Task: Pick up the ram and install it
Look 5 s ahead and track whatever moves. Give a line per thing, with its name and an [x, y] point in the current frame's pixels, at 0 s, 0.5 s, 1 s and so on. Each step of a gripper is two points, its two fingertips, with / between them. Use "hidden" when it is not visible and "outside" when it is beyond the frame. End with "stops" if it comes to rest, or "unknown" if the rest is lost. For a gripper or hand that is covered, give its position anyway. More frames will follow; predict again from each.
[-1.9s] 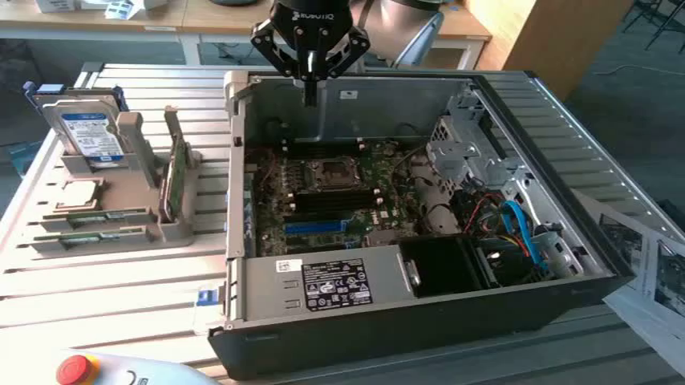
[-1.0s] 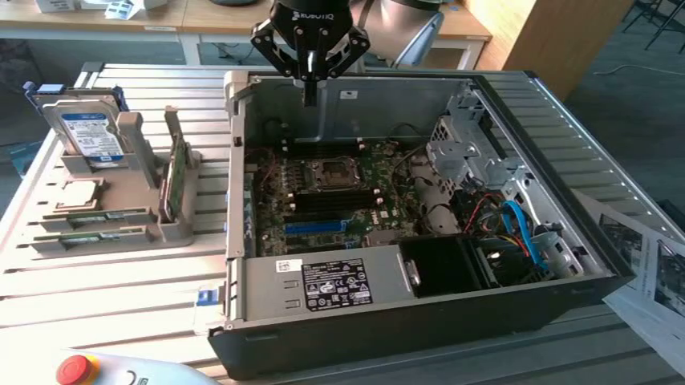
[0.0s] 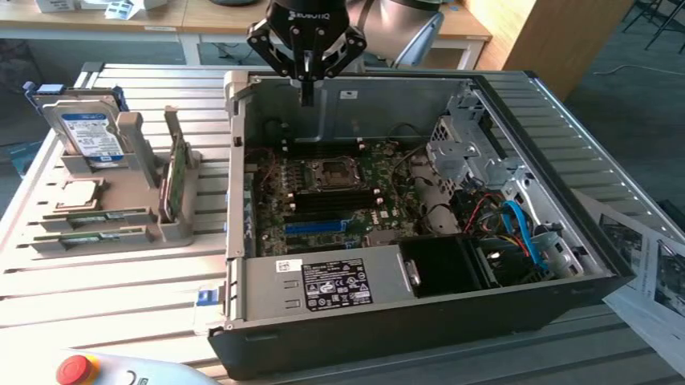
gripper: [305, 102]/[305, 102] [297, 101]/[297, 101] [288, 101]/[288, 101] [278, 100]/[278, 100] [269, 100]/[269, 100] [261, 99]/[260, 99] [253, 98]/[253, 98] [246, 97]/[246, 97] [238, 96]/[238, 96] [230, 95]/[230, 95] [221, 94]/[221, 94]

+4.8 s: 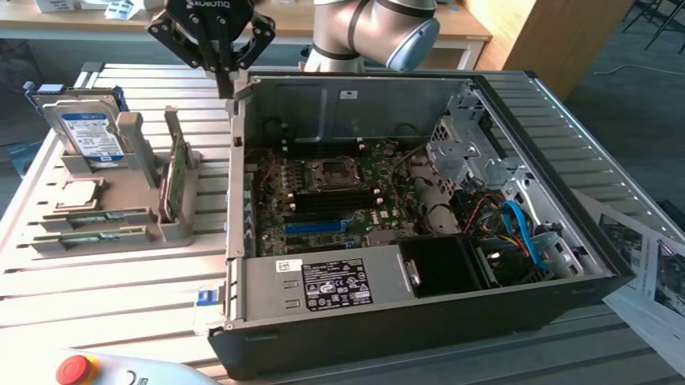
gripper: [225, 94]/[225, 94] [216, 94]/[216, 94] [208, 93]/[208, 93] [200, 92]/[200, 92] [191, 91]/[191, 91] [181, 91]/[180, 91] [170, 91]/[170, 91] [159, 90]/[159, 90] [149, 89]/[149, 89] [139, 88]/[139, 88] [128, 88]/[128, 87]

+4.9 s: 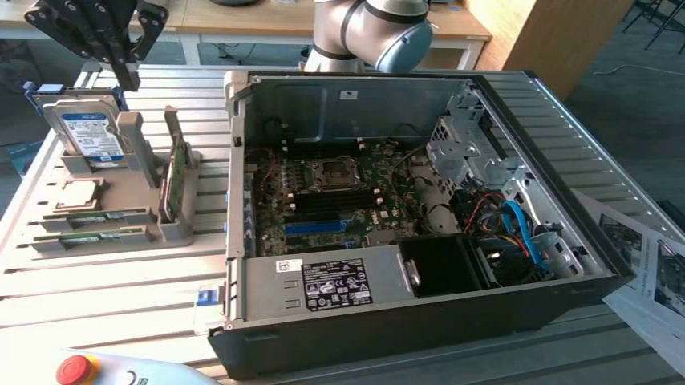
gripper: [130, 88]/[130, 88] [121, 87]/[121, 87] [111, 86]/[111, 86] [102, 85]/[101, 85] [92, 84]/[92, 84] [82, 83]/[82, 83] [73, 82]/[73, 82] [65, 82]/[65, 82] stops

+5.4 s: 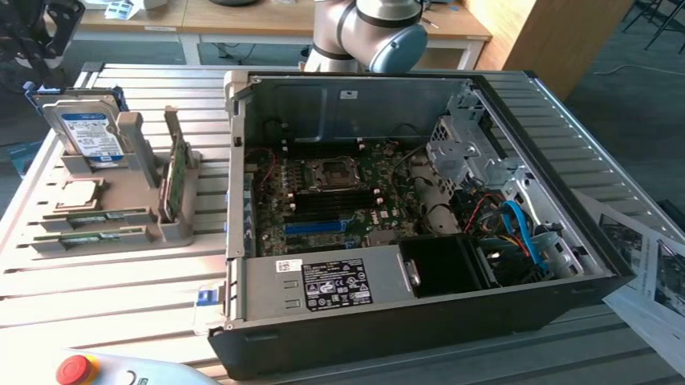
gripper: [59, 86]/[59, 86] [56, 90]/[56, 90] [53, 94]/[53, 94] [51, 98]/[50, 98] [48, 101]/[48, 101] stops

